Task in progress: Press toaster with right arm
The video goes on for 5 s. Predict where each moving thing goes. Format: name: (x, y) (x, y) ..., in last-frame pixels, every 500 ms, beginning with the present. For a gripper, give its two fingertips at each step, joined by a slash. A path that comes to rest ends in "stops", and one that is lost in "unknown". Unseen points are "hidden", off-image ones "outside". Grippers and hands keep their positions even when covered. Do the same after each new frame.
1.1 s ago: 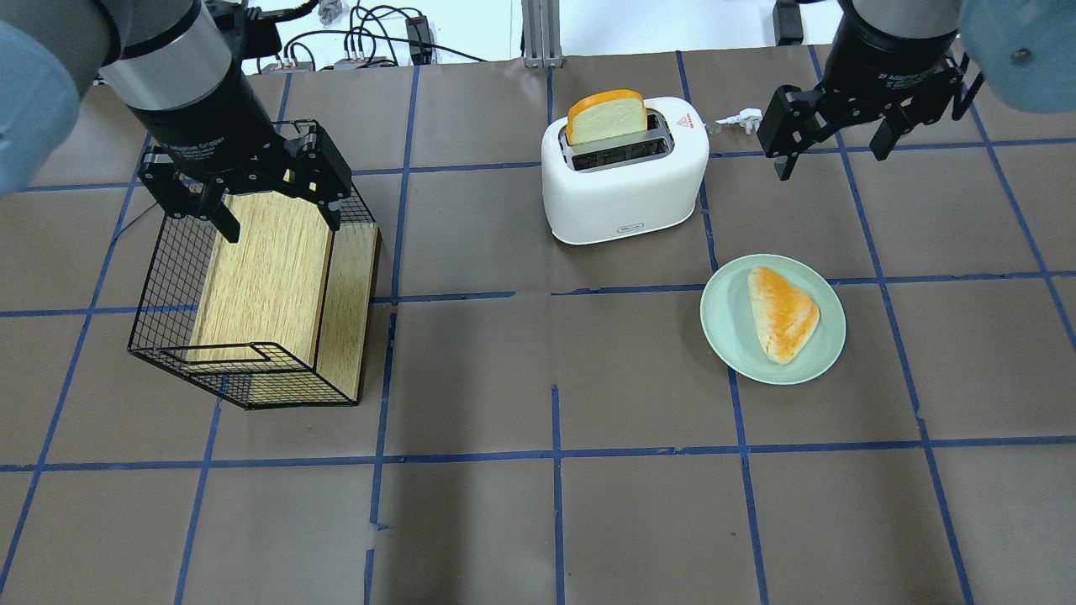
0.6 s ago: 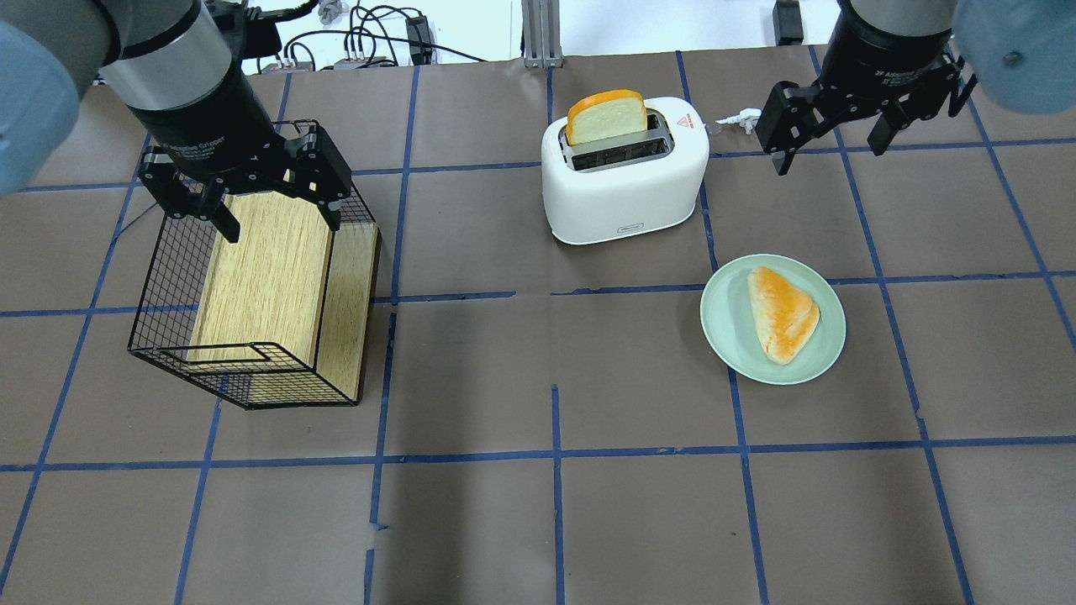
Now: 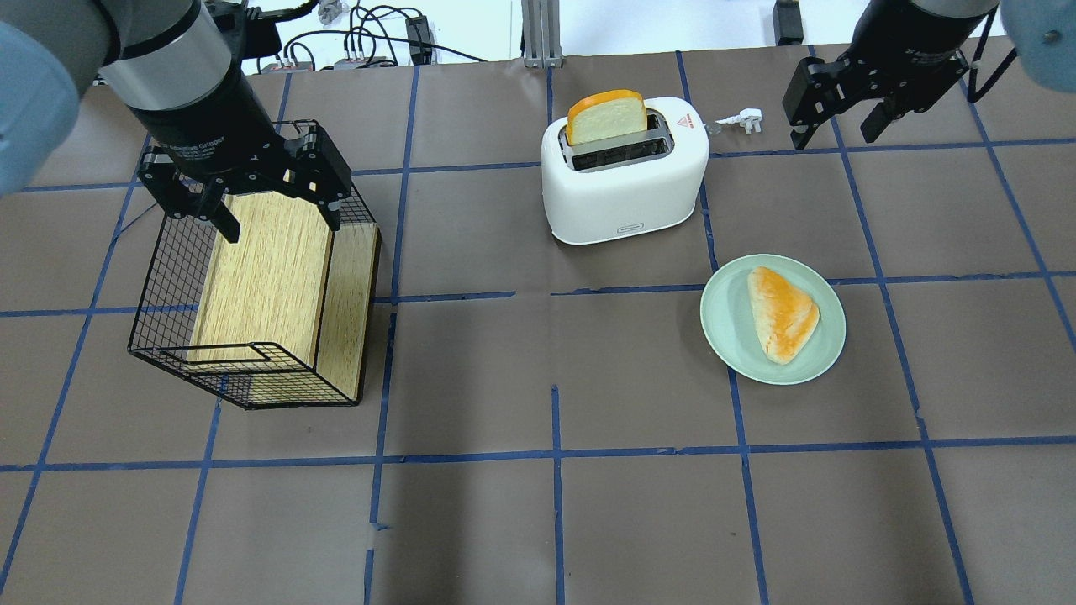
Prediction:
right gripper: (799, 148)/(868, 141) (778, 117)/(803, 117) (763, 100)/(768, 103) (748, 114)/(753, 117) (732, 126)/(737, 129) (719, 127)/(724, 130) (709, 131)/(714, 135) (705, 138)/(710, 142) (704, 142)/(710, 145) (704, 142)/(710, 146) (711, 143)/(727, 144)

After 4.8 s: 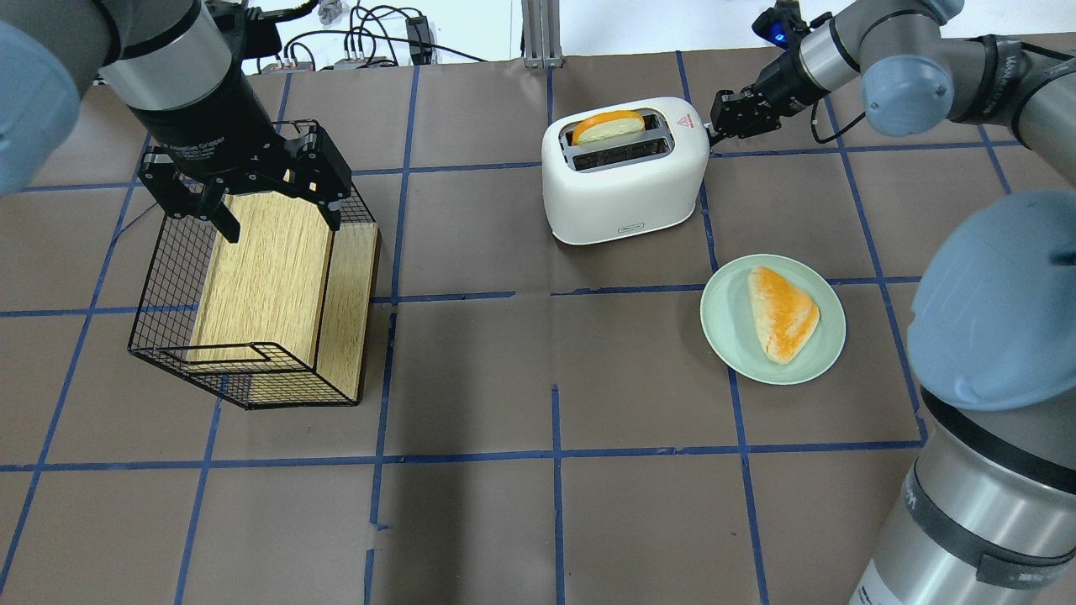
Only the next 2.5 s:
upright bread slice: (607, 148) (607, 141) (607, 134) stops
right gripper: (704, 141)/(710, 146) (719, 145)/(748, 141) (733, 149)/(787, 135) (747, 153)/(825, 130) (764, 178)/(849, 154) (777, 200)/(866, 175)

